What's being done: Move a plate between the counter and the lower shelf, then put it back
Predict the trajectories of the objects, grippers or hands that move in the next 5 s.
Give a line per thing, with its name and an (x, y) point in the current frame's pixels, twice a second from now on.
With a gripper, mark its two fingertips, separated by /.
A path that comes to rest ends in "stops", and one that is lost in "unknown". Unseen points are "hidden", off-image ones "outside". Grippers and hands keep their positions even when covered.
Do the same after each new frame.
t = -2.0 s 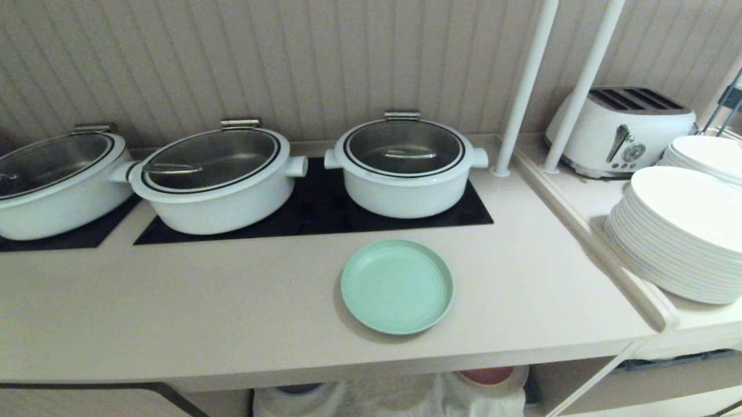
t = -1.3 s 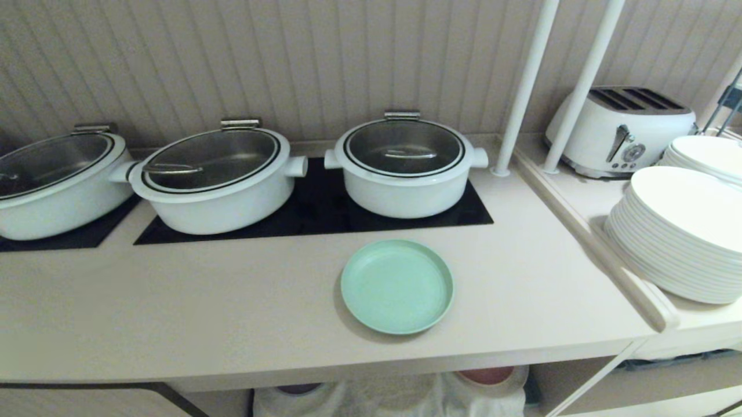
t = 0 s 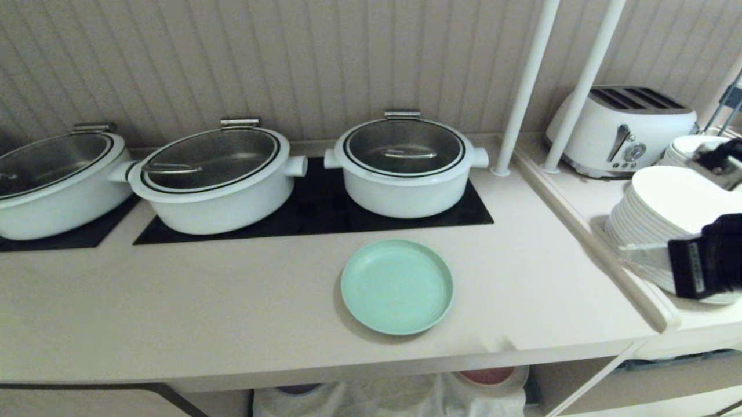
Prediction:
robot's right gripper: (620, 255)/(622, 255) (530, 244)/(532, 243) (478, 252)/(479, 251) (468, 275)/(470, 274) (456, 283)/(458, 283) (450, 284)/(458, 283) (441, 284)/(476, 278) (430, 283)/(475, 276) (417, 286)/(465, 277) stops

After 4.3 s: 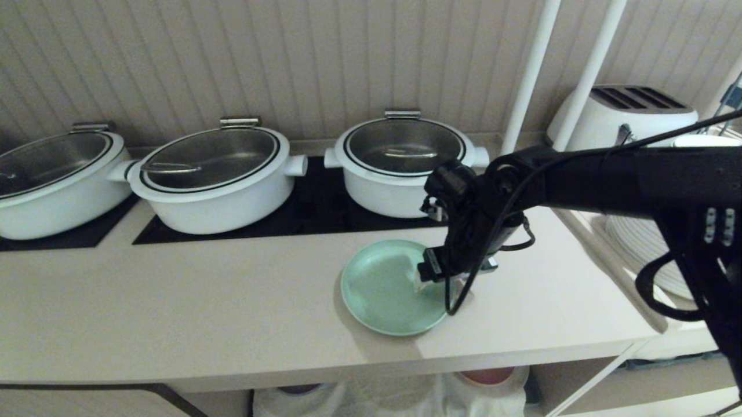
green plate: (398, 287) (398, 287) (398, 287) (398, 288) (396, 300) (397, 303) (405, 301) (422, 304) (454, 306) (494, 327) (534, 349)
robot's right gripper: (417, 288)/(465, 278) (420, 290)/(468, 277) (420, 291)/(468, 278) (433, 287)/(457, 281) (445, 283)/(448, 282) (447, 284)/(450, 283) (455, 280)/(458, 279) (473, 282)/(476, 282) (505, 282)/(508, 281) (549, 299)/(553, 298) (601, 330)/(605, 330)

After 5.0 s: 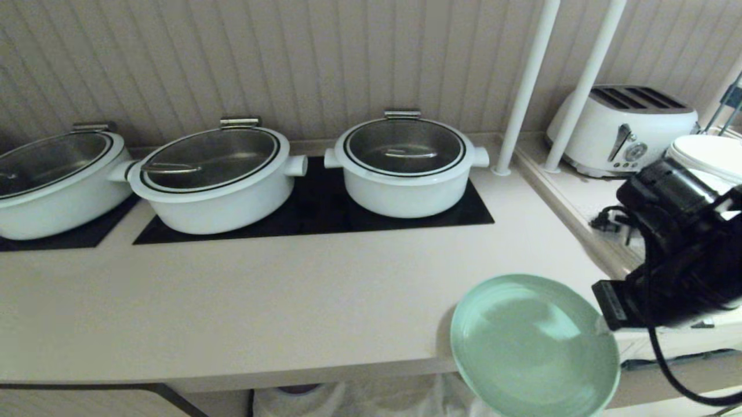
green plate: (534, 349) (568, 379) (576, 403) (588, 414) stops
robot's right gripper: (601, 330)/(605, 330) (645, 376)/(650, 377) (663, 416)/(668, 416) outside outside outside outside stops

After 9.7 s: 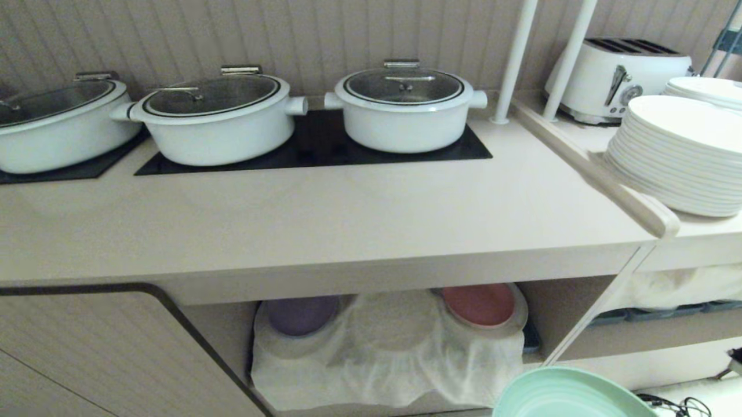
green plate: (581, 416) (581, 416) (581, 416) (581, 416) (579, 416) (577, 416) (554, 390) (517, 354) (475, 318) (444, 282) (430, 261)
robot's right gripper: outside outside outside outside outside outside outside (576, 365)/(579, 366) (526, 323)/(529, 325) (495, 293)/(498, 294) (476, 273)/(478, 275)

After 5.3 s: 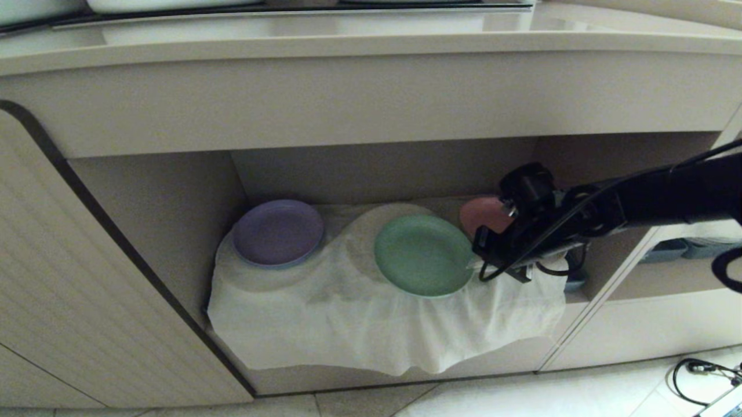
green plate: (424, 255) (418, 246) (411, 238) (405, 242) (398, 245) stops
robot's right gripper: (470, 267)/(472, 269) (459, 252)/(461, 253) (454, 248)/(456, 249) (444, 252)/(446, 253) (440, 255)/(442, 256) (440, 254)/(442, 255) (441, 254)/(443, 256) (435, 250)/(449, 258) (429, 245)/(459, 262) (431, 246)/(469, 264) (441, 256)/(485, 273)

